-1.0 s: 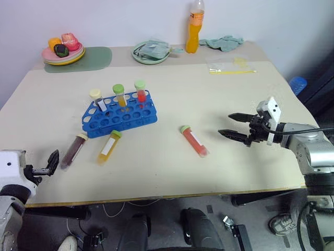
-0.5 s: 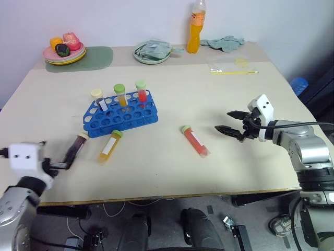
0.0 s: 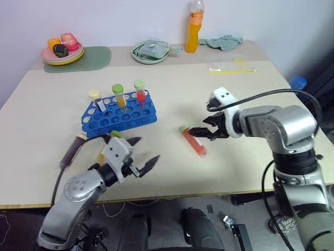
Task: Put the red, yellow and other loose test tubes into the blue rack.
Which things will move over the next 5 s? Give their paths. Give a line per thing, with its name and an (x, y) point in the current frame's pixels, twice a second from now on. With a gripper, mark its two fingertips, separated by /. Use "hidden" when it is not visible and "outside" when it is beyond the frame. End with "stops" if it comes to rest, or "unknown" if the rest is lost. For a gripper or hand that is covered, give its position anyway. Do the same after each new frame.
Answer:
red test tube with pale green cap: (194, 141) (194, 141) (180, 134) (138, 99) (141, 97) (141, 98) (143, 101) (146, 106) (145, 107) (145, 107) (151, 106)
yellow test tube with green cap: (109, 147) (109, 147) (109, 147) (109, 147) (109, 147) (109, 147) (109, 147) (109, 147) (109, 147) (106, 147) (100, 93)
left gripper: (141, 138)/(160, 155) (147, 144)/(164, 163) (143, 148)/(161, 165) (116, 135)/(139, 145) (112, 129)/(136, 138) (115, 127)/(138, 136) (109, 127)/(132, 134) (98, 128)/(120, 132) (104, 139)/(117, 151) (107, 143)/(112, 147) (93, 90)/(108, 88)
right gripper: (188, 131)/(202, 121) (184, 136)/(198, 124) (171, 130)/(180, 123) (130, 97)/(141, 90) (135, 92)/(145, 88) (135, 92)/(145, 88) (138, 95)/(150, 87) (147, 105)/(161, 88) (157, 145)/(162, 120) (158, 155)/(161, 129) (158, 152)/(167, 133)

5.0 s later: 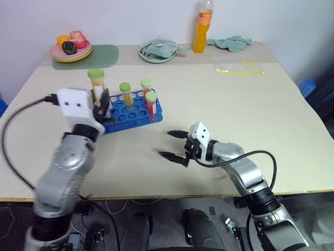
red test tube with pale green cap: (151, 106) (150, 106) (149, 106) (149, 106) (149, 106) (145, 106) (142, 107) (144, 106) (150, 106) stops
yellow test tube with green cap: (100, 93) (117, 99) (128, 103) (128, 105) (125, 111) (123, 111) (122, 112) (123, 112) (129, 110) stops
dark brown test tube with cream cap: hidden hidden (77, 148) (77, 148) (77, 148) (73, 150) (72, 152) (60, 144) (80, 99) (105, 107) (106, 111)
left gripper: (93, 90)/(108, 88) (110, 95)/(123, 94) (121, 99)/(133, 98) (119, 99)/(132, 99) (99, 101)/(123, 103) (79, 123)/(100, 130) (68, 142)/(87, 154) (57, 140)/(67, 143) (73, 95)/(86, 94) (98, 103)/(109, 101) (85, 107)/(105, 107)

